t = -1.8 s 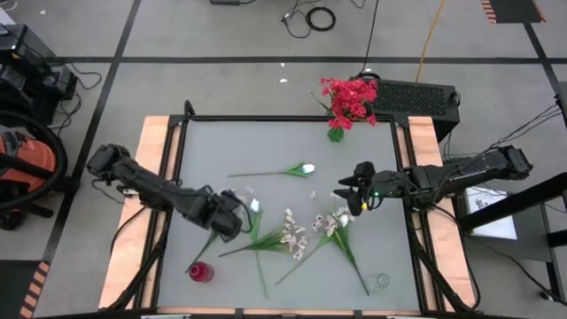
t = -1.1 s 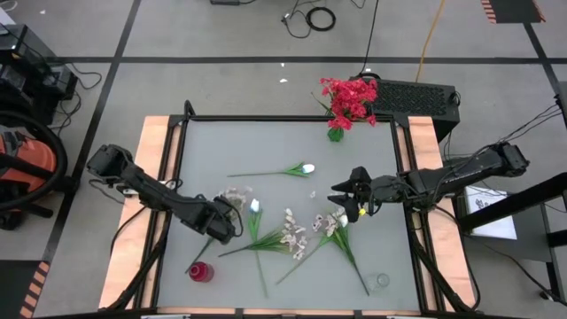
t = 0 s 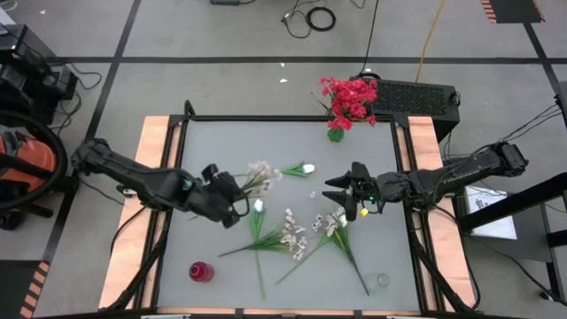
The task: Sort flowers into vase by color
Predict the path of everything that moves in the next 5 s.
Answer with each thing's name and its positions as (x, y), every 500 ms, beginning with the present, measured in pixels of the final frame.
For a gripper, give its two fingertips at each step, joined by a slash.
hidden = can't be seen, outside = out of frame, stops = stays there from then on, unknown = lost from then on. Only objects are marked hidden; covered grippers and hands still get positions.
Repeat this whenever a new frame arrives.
pale pink flower bunch: (245, 189) (289, 191) (299, 190) (322, 181) (346, 192) (369, 220) (383, 237) (382, 251) (372, 256) stops
robot's left gripper: (241, 192)/(242, 193) (288, 197)/(288, 198) (306, 199)/(306, 200) (309, 201)/(309, 210) (291, 201)/(292, 228) (278, 201)/(280, 226) (278, 202)/(280, 226) (278, 201)/(280, 226) (282, 205)/(283, 228) (285, 205)/(288, 228) (304, 220)/(305, 242)
robot's right gripper: (322, 193)/(324, 184) (297, 207)/(298, 194) (299, 209)/(300, 195) (315, 197)/(315, 197) (353, 220)/(353, 220) (383, 261)/(383, 261) (388, 265)/(388, 265) (387, 269)/(387, 269) (384, 279)/(383, 274) (394, 281)/(393, 270) (402, 258)/(402, 249)

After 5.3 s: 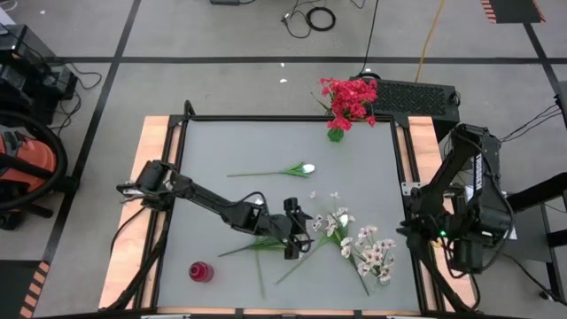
pale pink flower bunch: (340, 237) (340, 237) (340, 237) (340, 237) (339, 236) (328, 223) (342, 195) (360, 169) (398, 150) (436, 126) (407, 179)
robot's left gripper: (313, 220)/(313, 241) (306, 225)/(306, 246) (299, 228)/(299, 249) (290, 236)/(290, 257) (290, 238)/(289, 260) (289, 232)/(289, 254) (287, 204)/(293, 226) (305, 198)/(310, 221) (301, 203)/(305, 225) (296, 208)/(300, 230) (294, 216)/(299, 238)
robot's right gripper: (397, 228)/(400, 222) (380, 215)/(384, 212) (357, 209)/(365, 205) (341, 227)/(351, 220) (337, 234)/(342, 230) (327, 221)/(327, 221) (328, 185)/(328, 185) (368, 180)/(368, 180) (396, 165)/(396, 164) (430, 144)/(430, 143) (407, 191)/(407, 191)

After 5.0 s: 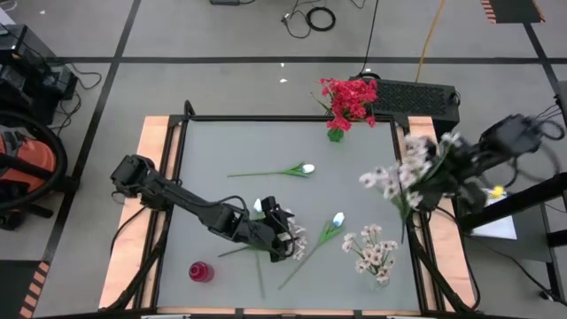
pale pink flower bunch: (407, 179) (396, 206) (401, 229) (408, 248) (409, 255) (406, 254) (405, 239) (411, 206) (419, 212) (437, 237) (429, 256)
robot's left gripper: (294, 216)/(299, 238) (294, 218)/(299, 239) (295, 217)/(302, 238) (296, 214)/(305, 234) (296, 212)/(305, 232) (296, 211)/(305, 231) (297, 209)/(305, 229) (297, 207)/(305, 227) (297, 204)/(307, 224) (298, 201)/(309, 219) (299, 199)/(310, 217)
robot's right gripper: (407, 191)/(407, 191) (388, 217)/(388, 217) (404, 239)/(404, 239) (405, 261)/(405, 260) (404, 266)/(404, 266) (401, 264)/(401, 264) (400, 247)/(400, 247) (407, 203)/(407, 203) (413, 231)/(413, 231) (440, 247)/(440, 247) (429, 262)/(428, 262)

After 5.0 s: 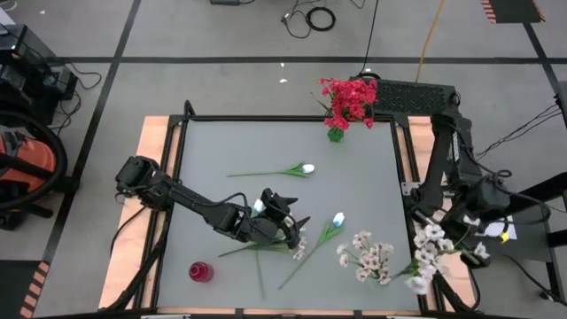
pale pink flower bunch: (429, 256) (415, 263) (402, 262) (391, 262) stops
pale pink flower bunch: (275, 240) (275, 240) (275, 240) (275, 240) (275, 240) (275, 239) (274, 233) (281, 222) (313, 189) (351, 168) (384, 167)
robot's left gripper: (299, 199)/(310, 217) (299, 199)/(310, 217) (299, 199)/(310, 218) (298, 202)/(309, 221) (286, 220)/(298, 237) (259, 235)/(268, 252) (259, 236)/(263, 251) (260, 231)/(261, 233) (312, 199)/(313, 201) (348, 171)/(349, 174) (385, 173)/(385, 176)
robot's right gripper: (429, 262)/(428, 262) (413, 269)/(413, 269) (399, 271)/(396, 267) (416, 262)/(402, 247) (407, 233)/(400, 221) (397, 231)/(392, 219) (391, 230)/(386, 217) (386, 219)/(383, 206) (383, 203)/(383, 191) (389, 194)/(388, 179) (393, 187)/(391, 173)

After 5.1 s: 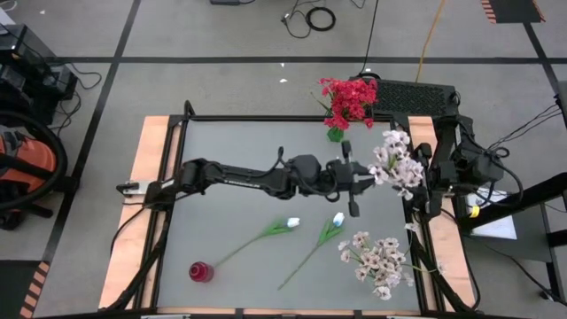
pale pink flower bunch: (391, 167) (394, 171) (397, 188) (399, 180) (415, 159) (423, 162) (431, 174) (440, 195) (434, 204) (424, 202) (434, 203)
robot's left gripper: (388, 173)/(388, 177) (390, 175)/(390, 179) (391, 193)/(391, 196) (389, 188)/(390, 193) (361, 173)/(374, 199) (336, 204)/(353, 230) (331, 216)/(348, 243) (374, 188)/(383, 216) (382, 204)/(385, 224) (382, 213)/(383, 214) (380, 215)/(380, 216)
robot's right gripper: (392, 187)/(391, 172) (389, 190)/(388, 176) (375, 198)/(376, 184) (374, 191)/(374, 190) (399, 178)/(398, 178) (402, 192)/(402, 192) (399, 205)/(399, 205) (398, 215)/(398, 214) (386, 209)/(385, 208) (380, 207)/(380, 204) (407, 215)/(400, 203)

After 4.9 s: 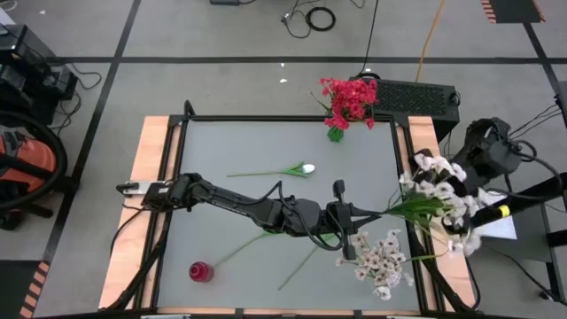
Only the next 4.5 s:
pale pink flower bunch: (435, 203) (431, 202) (427, 201) (423, 200) (436, 190) (443, 185) (449, 183) (460, 193) (465, 228) (452, 253)
robot's left gripper: (380, 216)/(380, 217) (381, 208)/(381, 209) (379, 211)/(379, 212) (378, 208)/(379, 209) (378, 209)/(379, 210) (365, 195)/(373, 215) (344, 206)/(358, 229) (329, 205)/(347, 227) stops
robot's right gripper: (406, 214)/(400, 203) (391, 221)/(385, 207) (395, 217)/(388, 204) (386, 221)/(379, 204) (393, 203)/(392, 202) (405, 187)/(405, 186) (429, 190)/(429, 189) (416, 229)/(415, 229) (426, 256)/(425, 255) (433, 284)/(432, 284)

